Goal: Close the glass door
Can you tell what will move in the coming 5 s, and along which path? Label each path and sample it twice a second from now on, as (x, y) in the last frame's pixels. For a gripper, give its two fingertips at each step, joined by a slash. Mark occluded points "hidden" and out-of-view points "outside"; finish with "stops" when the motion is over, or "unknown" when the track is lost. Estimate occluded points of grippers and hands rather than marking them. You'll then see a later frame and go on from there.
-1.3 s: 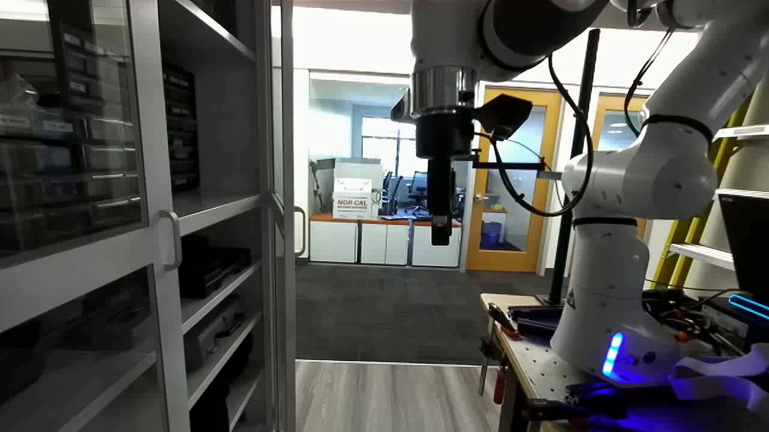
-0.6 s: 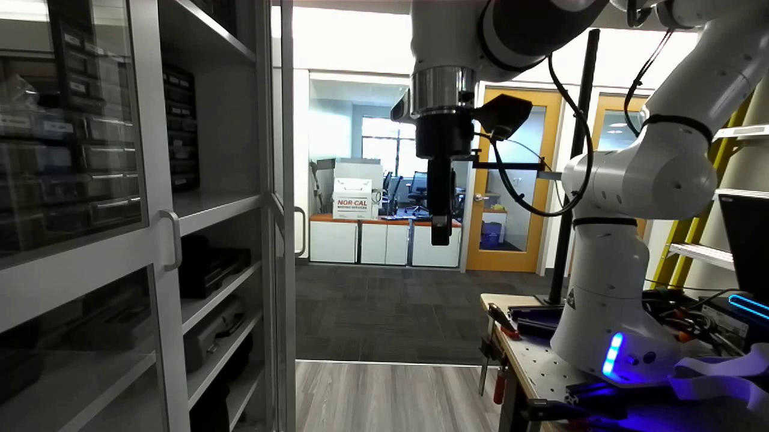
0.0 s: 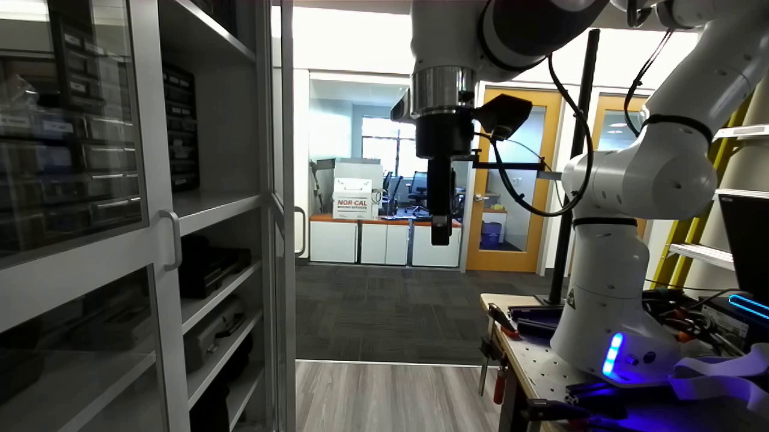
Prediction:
gripper: (443, 235)/(439, 244) (443, 235)/(439, 244) (443, 235)/(439, 244) (443, 235)/(439, 244) (431, 232)/(425, 241) (396, 223)/(392, 236) (367, 210)/(365, 223) (357, 207)/(354, 221) (354, 206)/(351, 220) (343, 204)/(339, 219) (330, 205)/(327, 222)

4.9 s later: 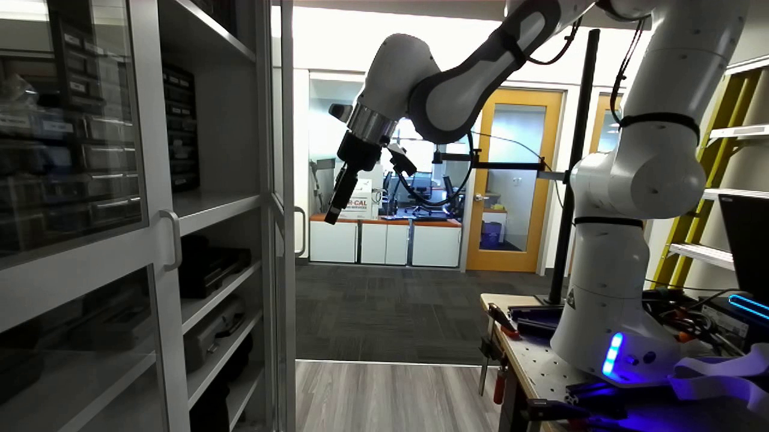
gray-framed glass cabinet door: (281, 214) (281, 214) (281, 214) (282, 214) (282, 214) (278, 214) (266, 214) (251, 214) (235, 214) stops
gripper: (332, 205)/(329, 221) (318, 209)/(317, 227) (305, 215)/(305, 233) (299, 222)/(299, 230) (300, 224)/(300, 228) (297, 224)/(297, 228) (273, 224)/(272, 229) (230, 225)/(227, 229) (193, 224)/(190, 228) (199, 217)/(192, 231) (205, 203)/(191, 227)

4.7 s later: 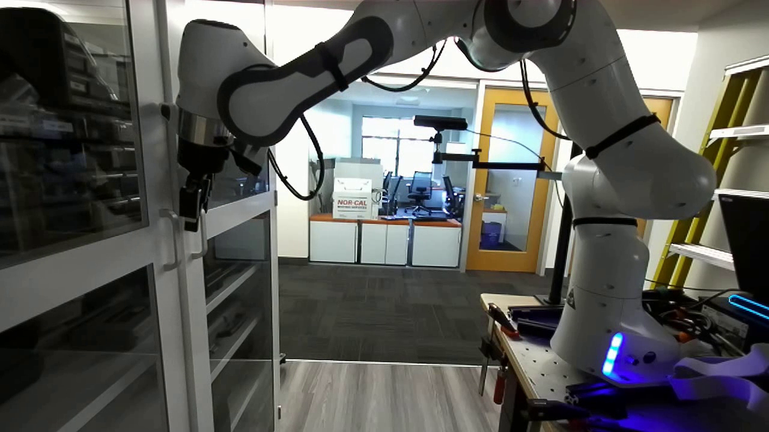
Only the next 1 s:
gripper: (199, 211)/(190, 228) (208, 202)/(195, 226) (223, 198)/(212, 222)

